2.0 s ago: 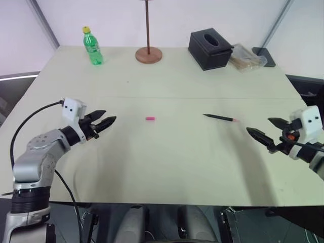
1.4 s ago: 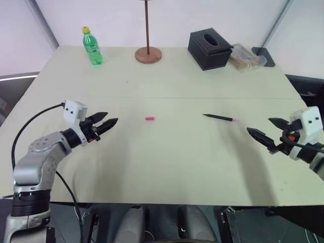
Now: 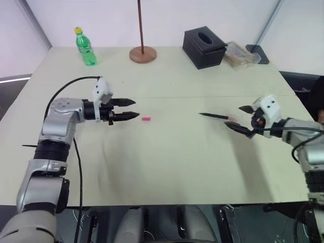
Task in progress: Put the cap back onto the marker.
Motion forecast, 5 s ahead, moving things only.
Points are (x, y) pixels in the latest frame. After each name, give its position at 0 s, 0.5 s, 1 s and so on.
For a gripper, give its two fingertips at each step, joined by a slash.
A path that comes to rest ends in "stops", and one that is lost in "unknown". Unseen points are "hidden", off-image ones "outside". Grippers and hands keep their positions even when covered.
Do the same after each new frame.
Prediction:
black marker: (217, 116) (217, 116) (217, 116) (217, 116) (217, 116) (217, 116) (217, 116) (217, 117) (217, 119) (202, 118) (200, 122)
left gripper: (136, 102)/(140, 114) (135, 101)/(139, 113) (134, 99)/(138, 112) (134, 98)/(138, 110) (133, 96)/(138, 109) (132, 95)/(137, 108) (130, 99)/(135, 112) (129, 104)/(133, 117) (128, 104)/(132, 116) (128, 105)/(131, 117) (133, 110)/(137, 121)
right gripper: (238, 108)/(224, 123) (229, 109)/(218, 123) (220, 109)/(211, 124) (217, 110)/(209, 124) (216, 111)/(208, 124) (214, 112)/(207, 125) (213, 113)/(207, 125) (214, 114)/(209, 123) (213, 116)/(211, 119) (197, 115)/(197, 119) (194, 119)/(193, 123)

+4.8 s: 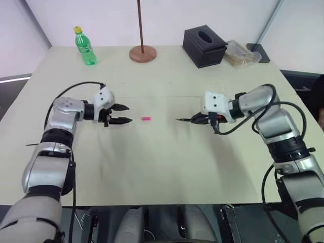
black marker: (197, 120) (203, 123) (209, 125) (213, 125) (219, 122) (221, 117) (213, 114) (205, 112) stops
pink marker cap: (146, 119) (147, 118) (147, 117) (147, 117) (148, 113) (153, 108) (166, 109) (179, 110) (179, 111) (180, 110) (182, 112)
left gripper: (129, 108)/(133, 120) (138, 112)/(142, 123) (144, 114)/(148, 124) (146, 113)/(151, 124) (148, 111)/(150, 117) (153, 106)/(155, 110) (167, 107)/(168, 111) (180, 108)/(181, 112) (179, 109)/(180, 114) (181, 108)/(182, 113) (182, 110)/(183, 114)
right gripper: (191, 118)/(191, 122) (198, 120)/(197, 124) (203, 122)/(203, 126) (207, 121)/(206, 126) (213, 119)/(212, 123) (216, 114)/(215, 118) (208, 111)/(207, 116) (200, 109)/(199, 113) (200, 109)/(199, 113) stops

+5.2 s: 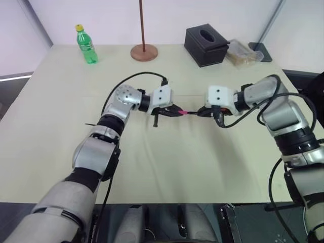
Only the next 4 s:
black marker: (202, 113) (201, 114) (201, 114) (200, 113) (199, 110) (198, 110) (201, 111) (225, 117) (248, 124)
pink marker cap: (182, 112) (182, 112) (182, 112) (181, 112) (181, 108) (180, 108) (184, 109) (211, 108) (238, 107)
left gripper: (183, 110)/(183, 115) (183, 110)/(183, 115) (183, 110)/(183, 115) (182, 110)/(182, 114) (181, 106)/(181, 110) (179, 104)/(178, 115) (180, 101)/(179, 111) (162, 100)/(165, 107) (144, 99)/(150, 104)
right gripper: (197, 111)/(197, 115) (196, 111)/(195, 116) (195, 111)/(194, 116) (194, 111)/(193, 115) (193, 108)/(192, 112) (192, 107)/(192, 112) (196, 108)/(195, 112) (219, 115)/(220, 120) (243, 121)/(244, 129)

